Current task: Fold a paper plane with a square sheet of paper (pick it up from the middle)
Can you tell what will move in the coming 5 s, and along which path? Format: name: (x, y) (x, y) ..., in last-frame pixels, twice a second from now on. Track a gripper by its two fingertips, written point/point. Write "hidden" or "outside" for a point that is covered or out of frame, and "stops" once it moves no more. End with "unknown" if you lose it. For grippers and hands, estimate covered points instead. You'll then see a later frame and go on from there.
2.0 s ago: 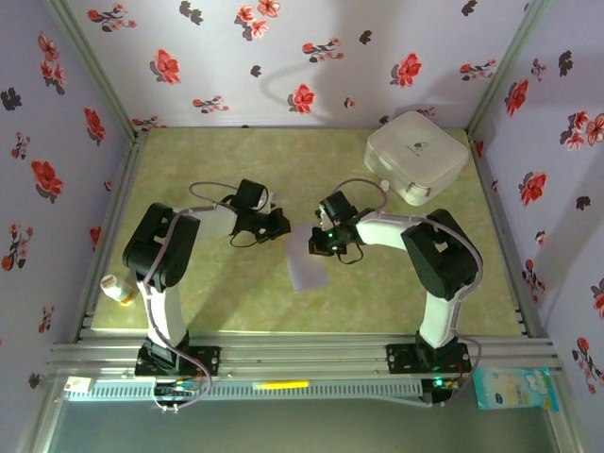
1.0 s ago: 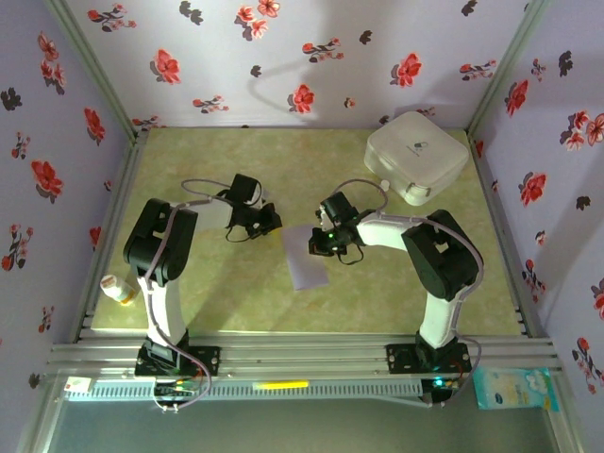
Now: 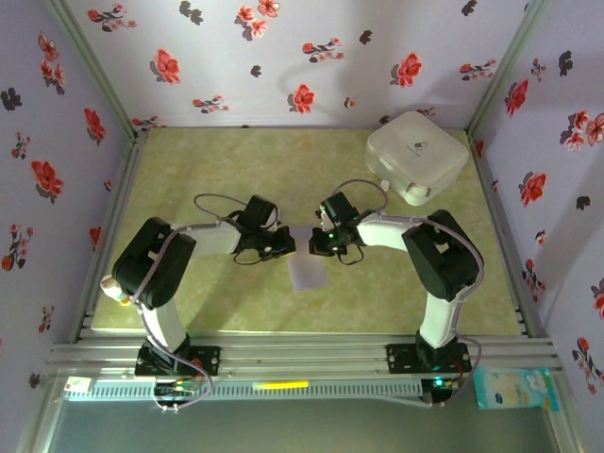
robot's left gripper: (295, 249)/(295, 249) (293, 252)/(293, 252) (297, 251)/(297, 251) (292, 262)/(293, 261) (302, 264)/(303, 264) (298, 282)/(299, 281) (292, 291)/(294, 290) (276, 236)/(280, 235) (292, 230)/(295, 228) (298, 225)/(300, 224) (298, 233)/(299, 232)
robot's right gripper: (313, 252)/(313, 252) (313, 252)/(313, 252) (313, 252)/(313, 252) (314, 252)/(314, 252) (314, 252)/(314, 252) (314, 252)/(314, 252) (314, 251)/(314, 251) (313, 247)/(316, 248) (323, 252)/(333, 255) (327, 258)/(330, 260) (326, 259)/(326, 259)

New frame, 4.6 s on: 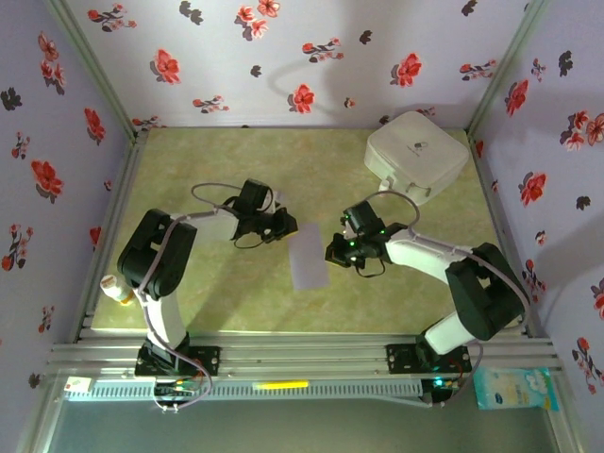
robot's left gripper: (297, 230)/(299, 229) (298, 231)/(299, 230) (296, 233)/(297, 232) (295, 233)/(296, 233) (297, 231)/(298, 230) (298, 227)/(301, 225) (289, 219)/(297, 215) (285, 238)/(292, 238) (299, 260)/(307, 268) (309, 269)/(318, 284) (313, 263)/(322, 277)
robot's right gripper: (328, 259)/(328, 259) (326, 258)/(327, 259) (330, 269)/(335, 271) (318, 262)/(327, 267) (314, 253)/(322, 259) (315, 251)/(320, 255) stops

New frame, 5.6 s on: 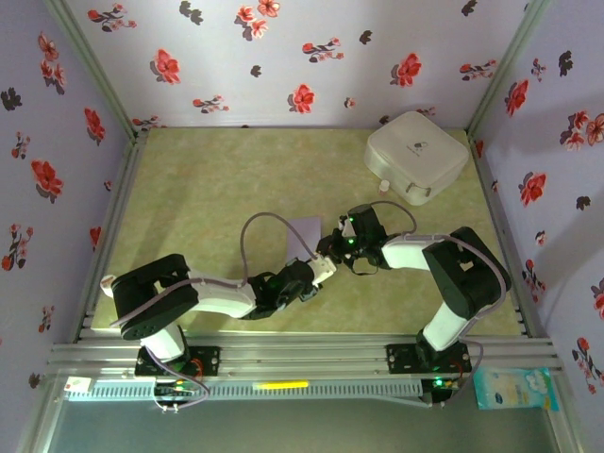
robot's left gripper: (318, 264)/(320, 266) (316, 266)/(316, 266) (313, 257)/(313, 257) (313, 257)/(313, 257) (311, 259)/(311, 259) (307, 252)/(308, 252) (307, 254)/(307, 254) (305, 257)/(307, 257) stops
robot's right gripper: (316, 251)/(317, 252) (321, 244)/(326, 249) (336, 254)/(340, 257) (323, 270)/(323, 270) (315, 276)/(315, 276) (323, 273)/(323, 273) (316, 268)/(317, 268) (310, 264)/(310, 264) (309, 265)/(310, 265) (311, 267)/(311, 267) (315, 272)/(315, 272)

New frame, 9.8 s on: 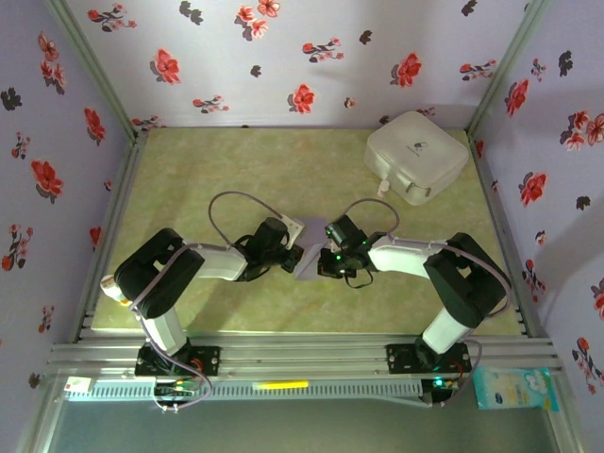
robot's right gripper: (322, 271)/(322, 271) (322, 271)/(322, 271) (326, 255)/(326, 255) (314, 247)/(314, 247) (313, 247)/(313, 247) (320, 253)/(320, 253) (321, 245)/(321, 245) (325, 244)/(325, 244) (328, 240)/(328, 240) (322, 237)/(322, 237) (318, 248)/(318, 248)

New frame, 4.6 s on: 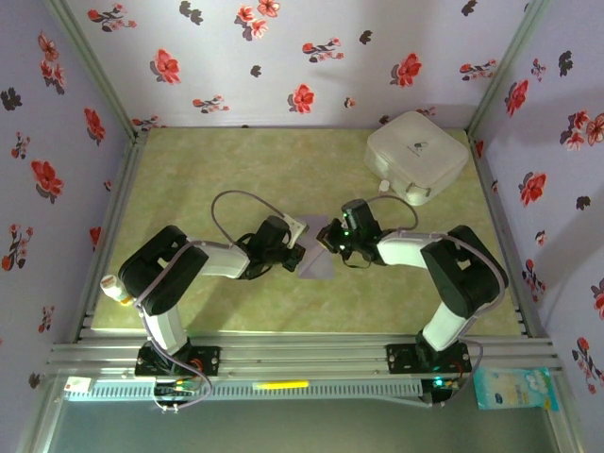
robot's left gripper: (303, 250)/(303, 250) (303, 250)/(303, 250) (297, 243)/(303, 246) (307, 247)/(309, 247) (314, 260)/(315, 260) (313, 266)/(313, 266) (310, 271)/(310, 271) (306, 270)/(306, 270) (309, 271)/(309, 271) (302, 279)/(302, 279) (311, 255)/(311, 255)

